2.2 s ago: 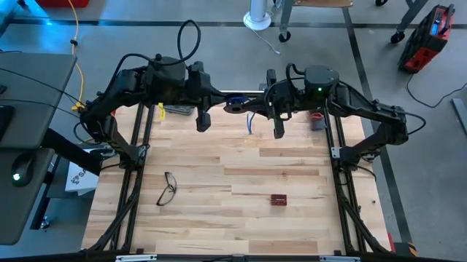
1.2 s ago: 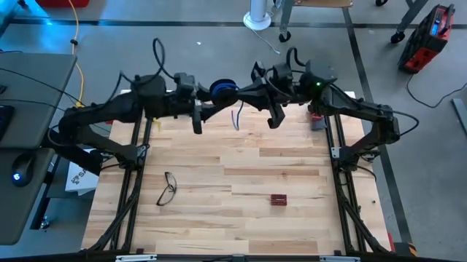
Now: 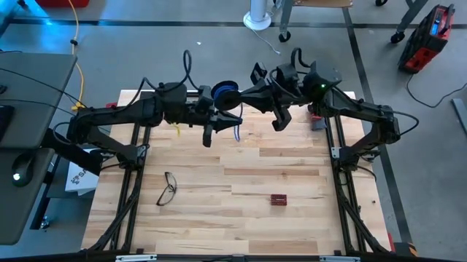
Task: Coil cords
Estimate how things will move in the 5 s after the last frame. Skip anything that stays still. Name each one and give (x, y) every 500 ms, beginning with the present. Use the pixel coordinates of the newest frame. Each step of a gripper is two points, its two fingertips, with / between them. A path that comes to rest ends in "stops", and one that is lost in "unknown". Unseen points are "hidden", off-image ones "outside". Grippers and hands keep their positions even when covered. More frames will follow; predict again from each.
black spool: (225, 95) (225, 95) (225, 94) (225, 93) (227, 96) (233, 100) stops
blue cord: (228, 101) (227, 102) (224, 102) (225, 101) (234, 100) (235, 106) (239, 108) stops
robot's left gripper: (242, 121)/(242, 121) (234, 132)/(234, 132) (223, 134)/(223, 134) (218, 132)/(218, 133) (205, 118)/(206, 125) (229, 110)/(227, 116) (248, 118)/(244, 123) (251, 125)/(247, 129) (250, 126)/(246, 130) (246, 124)/(243, 128) (246, 126)/(243, 130)
robot's right gripper: (237, 97)/(237, 97) (238, 95)/(238, 95) (237, 94)/(237, 94) (237, 93)/(237, 93) (238, 94)/(238, 94) (243, 102)/(243, 102) (246, 105)/(246, 105) stops

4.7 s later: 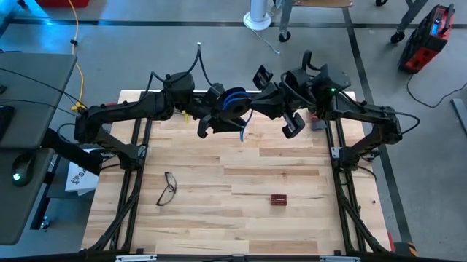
black spool: (235, 103) (236, 103) (236, 102) (237, 97) (235, 94) (238, 98) (239, 107) (239, 118) (234, 136) (230, 140) (228, 135)
blue cord: (238, 107) (239, 107) (239, 106) (236, 105) (227, 106) (223, 112) (223, 117) (224, 122) (226, 128) stops
robot's left gripper: (246, 124)/(243, 129) (246, 129)/(244, 132) (247, 128)/(246, 129) (234, 134)/(234, 134) (215, 133)/(215, 133) (201, 131)/(201, 131) (198, 124)/(198, 124) (204, 123)/(204, 123) (216, 115)/(216, 115) (232, 110)/(232, 110) (239, 122)/(239, 122)
robot's right gripper: (247, 104)/(247, 104) (248, 103)/(248, 103) (248, 103)/(248, 103) (249, 102)/(249, 102) (243, 97)/(243, 97) (248, 96)/(248, 96) (251, 113)/(251, 113) (250, 117)/(250, 117) (242, 136)/(242, 136) (239, 139)/(239, 139) (239, 131)/(239, 131)

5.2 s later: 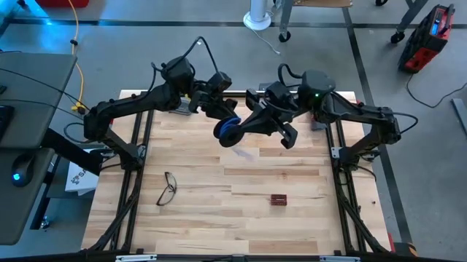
black spool: (228, 132) (231, 116) (231, 112) (232, 111) (232, 110) (232, 110) (233, 107) (233, 99) (234, 91) (238, 90) (240, 109)
blue cord: (230, 129) (231, 121) (231, 114) (233, 112) (235, 110) (235, 109) (235, 108) (232, 106) (227, 104) (224, 106) (222, 119)
robot's left gripper: (240, 122)/(238, 121) (237, 130)/(232, 129) (226, 124)/(225, 126) (237, 115)/(236, 118) (245, 115)/(244, 119) (246, 116)/(246, 119) (246, 117)/(246, 117) (241, 135)/(241, 135) (215, 139)/(215, 139) (200, 142)/(200, 142) (196, 143)/(196, 143)
robot's right gripper: (239, 129)/(239, 129) (243, 114)/(243, 114) (243, 111)/(243, 111) (243, 110)/(243, 110) (245, 109)/(245, 109) (245, 109)/(245, 109) (245, 109)/(245, 109) (245, 97)/(245, 97) (246, 93)/(246, 93) (250, 90)/(250, 90) (249, 108)/(249, 108)

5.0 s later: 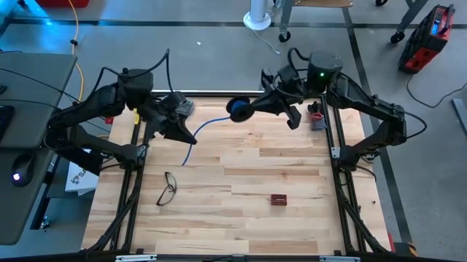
black spool: (240, 109) (239, 116) (231, 140) (226, 142) (222, 145) (220, 146) (220, 124) (224, 112) stops
blue cord: (222, 119) (220, 122) (219, 132) (220, 134) (220, 137) (220, 148) (220, 118) (226, 108) stops
robot's left gripper: (196, 143)/(196, 143) (193, 138)/(193, 137) (208, 123)/(208, 123) (223, 116)/(223, 116) (231, 106)/(227, 105) (231, 102)/(226, 101) (216, 109)/(215, 112) (235, 110)/(233, 114) (237, 113)/(236, 119) (237, 116)/(236, 122) (236, 117)/(235, 120)
robot's right gripper: (249, 108)/(249, 108) (248, 114)/(248, 114) (240, 138)/(240, 138) (229, 142)/(229, 142) (230, 144)/(230, 144) (231, 143)/(231, 143) (230, 125)/(230, 125) (236, 109)/(236, 109) stops

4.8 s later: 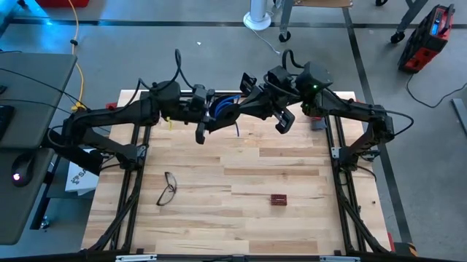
black spool: (225, 111) (226, 109) (228, 104) (229, 95) (229, 108) (230, 123) (230, 134) (229, 137) (228, 136) (228, 130) (228, 123)
blue cord: (227, 108) (227, 109) (226, 107) (221, 104) (217, 114) (219, 123) (225, 127) (227, 131) (224, 137) (225, 130) (228, 122)
robot's left gripper: (236, 116)/(235, 122) (235, 119)/(235, 120) (221, 127)/(221, 127) (207, 137)/(207, 137) (197, 131)/(197, 131) (203, 119)/(203, 119) (225, 112)/(225, 112) (240, 110)/(237, 111) (237, 106)/(233, 109) (220, 119)/(219, 124) (235, 119)/(233, 125)
robot's right gripper: (237, 109)/(237, 109) (237, 109)/(237, 109) (241, 100)/(241, 100) (238, 91)/(238, 91) (239, 105)/(239, 105) (240, 123)/(240, 123) (240, 134)/(240, 134) (238, 137)/(238, 137) (240, 133)/(240, 133) (239, 129)/(239, 129) (238, 119)/(238, 119)

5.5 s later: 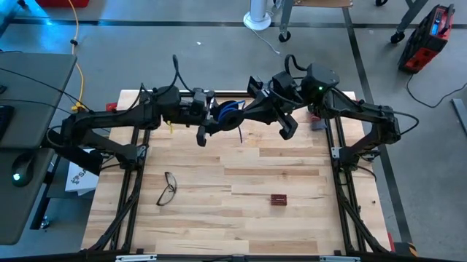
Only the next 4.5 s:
black spool: (228, 116) (228, 115) (228, 115) (227, 108) (226, 100) (229, 112) (232, 125) (235, 138) (227, 151) (222, 146)
blue cord: (230, 113) (230, 113) (230, 113) (228, 108) (225, 103) (226, 113) (226, 123) (227, 134) (228, 140) (223, 140)
robot's left gripper: (236, 116)/(235, 123) (242, 123)/(241, 130) (239, 126)/(239, 128) (239, 127)/(239, 127) (222, 135)/(222, 135) (203, 147)/(203, 147) (192, 138)/(192, 138) (212, 132)/(212, 132) (229, 125)/(229, 125) (231, 131)/(231, 131)
robot's right gripper: (240, 115)/(240, 115) (240, 114)/(240, 114) (240, 114)/(240, 114) (240, 114)/(240, 114) (237, 100)/(237, 100) (239, 93)/(239, 93) (245, 116)/(245, 116) (243, 137)/(243, 137) (235, 149)/(235, 149) (233, 143)/(233, 143)

